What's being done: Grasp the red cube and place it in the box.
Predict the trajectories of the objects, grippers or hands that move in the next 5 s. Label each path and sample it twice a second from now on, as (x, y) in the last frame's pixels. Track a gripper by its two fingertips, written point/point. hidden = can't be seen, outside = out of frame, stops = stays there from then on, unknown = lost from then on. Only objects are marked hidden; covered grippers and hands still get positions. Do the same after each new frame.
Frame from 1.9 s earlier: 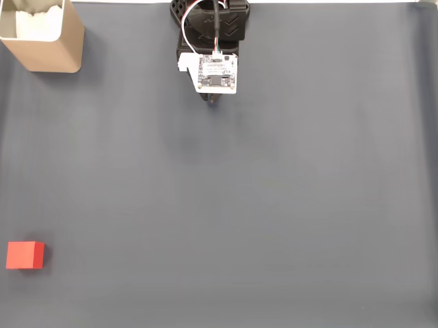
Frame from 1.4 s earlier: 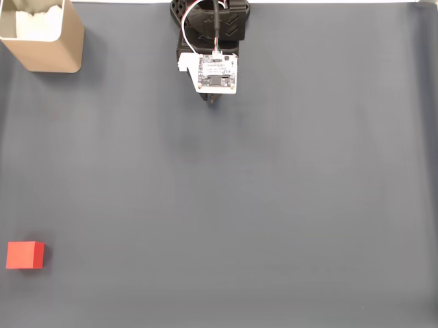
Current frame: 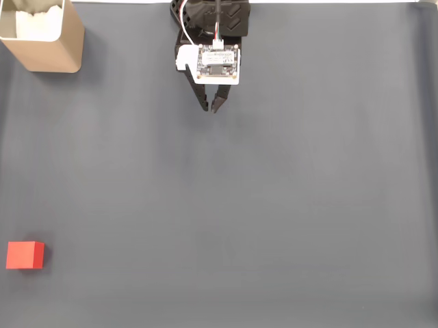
black robot gripper: (207, 111)/(214, 113) (182, 112)/(189, 116) (157, 113)/(164, 119) (107, 131)/(114, 137) (61, 174)/(76, 188) (22, 204)/(48, 226) (2, 224)/(38, 253) (0, 236)/(42, 270) (0, 239)/(51, 272) (2, 240)/(57, 273) (7, 243)/(67, 277)

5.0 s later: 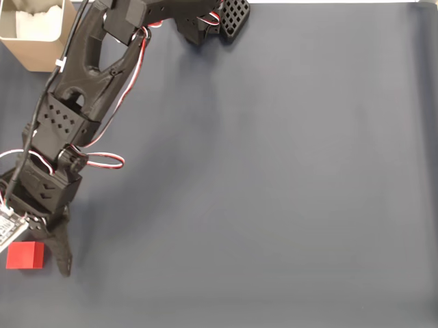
red cube: (25, 255) (35, 256) (36, 256) (35, 256) (32, 255) (31, 233) (24, 193) (13, 133) (1, 73) (5, 36) (8, 18)
black robot gripper: (7, 243)/(67, 277) (15, 251)/(74, 286) (15, 253)/(73, 288) (17, 251)/(63, 274) (17, 249)/(50, 262) (15, 229)/(46, 247) (12, 188)/(42, 208) (6, 124)/(23, 150) (0, 59)/(3, 92) (4, 24)/(5, 55) (9, 7)/(5, 37)

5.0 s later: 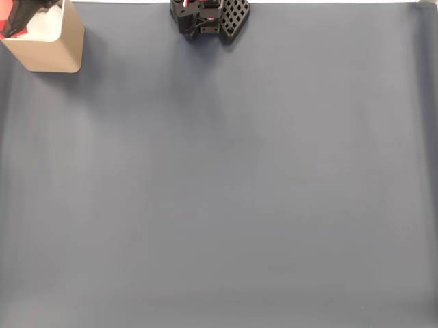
red cube: (8, 18) (14, 12) (17, 8) (20, 5) (22, 3) (22, 2) (26, 3) (45, 40) stops
black robot gripper: (9, 7)/(5, 37) (16, 0)/(12, 29) (19, 0)/(14, 25) (22, 0)/(17, 20) (24, 0)/(19, 17) (24, 0)/(19, 14) (28, 0)/(23, 17) (29, 0)/(27, 42) (26, 0)/(22, 44) (21, 1)/(19, 39) (17, 26)/(18, 34)

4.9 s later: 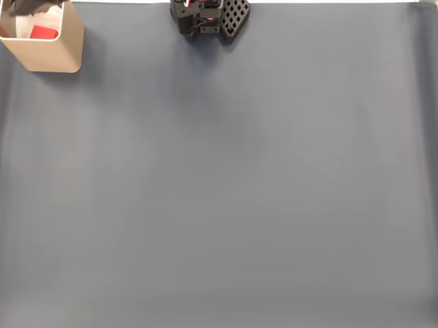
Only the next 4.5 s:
black robot gripper: (10, 7)/(10, 14) (45, 103)/(51, 111) (180, 167)/(189, 170) (196, 152)/(204, 154) (213, 136)/(220, 137) (214, 122)/(220, 124) (211, 110)/(218, 112) (210, 105)/(217, 108) (210, 103)/(217, 105) (209, 101)/(216, 103)

